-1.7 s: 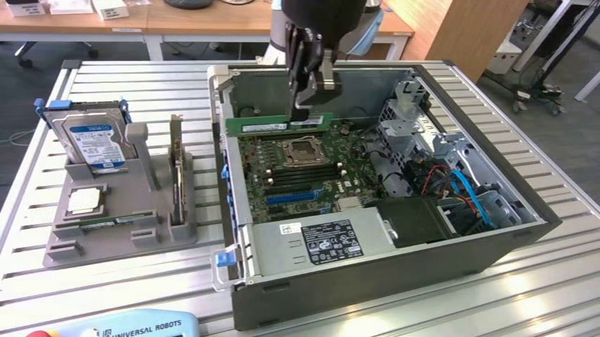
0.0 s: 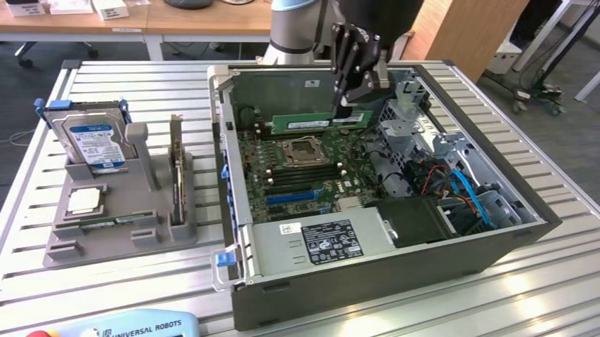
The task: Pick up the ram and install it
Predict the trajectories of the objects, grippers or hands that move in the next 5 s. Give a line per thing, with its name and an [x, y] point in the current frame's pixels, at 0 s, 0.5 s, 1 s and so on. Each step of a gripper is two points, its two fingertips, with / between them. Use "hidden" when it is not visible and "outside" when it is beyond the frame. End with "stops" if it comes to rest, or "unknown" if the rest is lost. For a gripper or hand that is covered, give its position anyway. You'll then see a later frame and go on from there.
green RAM stick: [322, 123] [335, 122] [342, 122] [342, 119] [341, 116] [337, 110] [334, 104] [330, 98] stops
gripper: [337, 115]/[337, 116] [349, 114]/[350, 115] [359, 114]/[359, 115] [361, 113]/[361, 114] [358, 108]/[358, 109] [354, 102]/[354, 103] [349, 94]/[350, 95] [346, 88]/[346, 89] [345, 87]/[346, 88] [345, 88]/[346, 88] [344, 92]/[344, 93]

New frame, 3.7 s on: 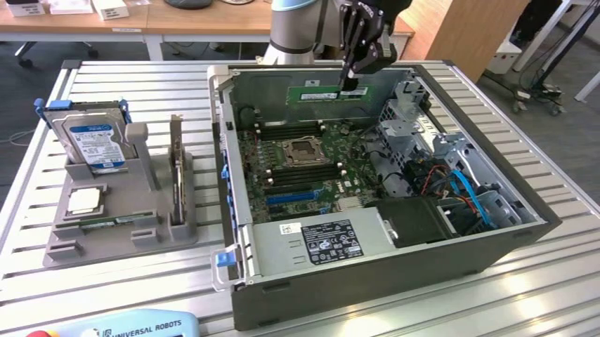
green RAM stick: [329, 95] [329, 98] [329, 100] [329, 103] [328, 106] [327, 110] [326, 114] [325, 116] stops
gripper: [345, 87]/[346, 88] [345, 87]/[346, 88] [345, 89]/[345, 90] [343, 94]/[344, 95] [342, 99]/[342, 100] [341, 104]/[341, 105] [339, 107]/[340, 108] [339, 109]/[339, 110] stops

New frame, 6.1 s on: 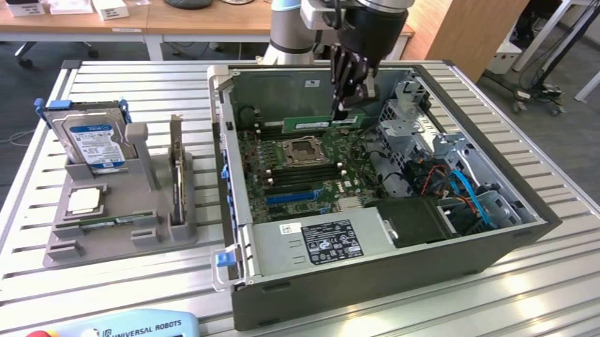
green RAM stick: [322, 124] [322, 126] [322, 127] [322, 127] [322, 128] [321, 129] [321, 131] [320, 133] [320, 135] stops
gripper: [337, 117]/[337, 117] [336, 119]/[337, 119] [336, 120]/[336, 121] [336, 121]/[336, 122] [335, 121]/[336, 122] [335, 123]/[335, 124] [334, 126]/[335, 126] [334, 128]/[334, 129] [333, 130]/[333, 130] stops

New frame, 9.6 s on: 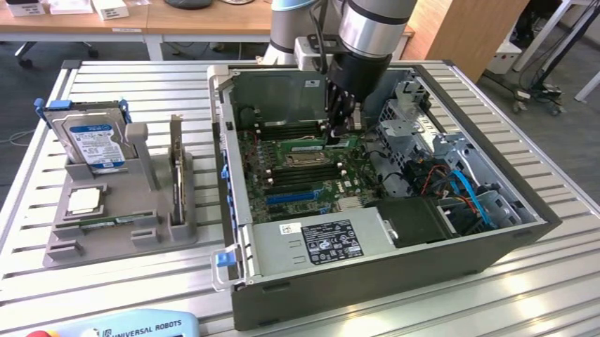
green RAM stick: [318, 147] [318, 148] [317, 149] [317, 150] [316, 152] [316, 154] [315, 156] [315, 157] stops
gripper: [330, 142]/[330, 142] [329, 143]/[330, 143] [329, 145]/[329, 145] [329, 145]/[329, 146] [328, 147]/[328, 148] [328, 149]/[328, 150] [327, 151]/[327, 152] [327, 152]/[327, 153] stops

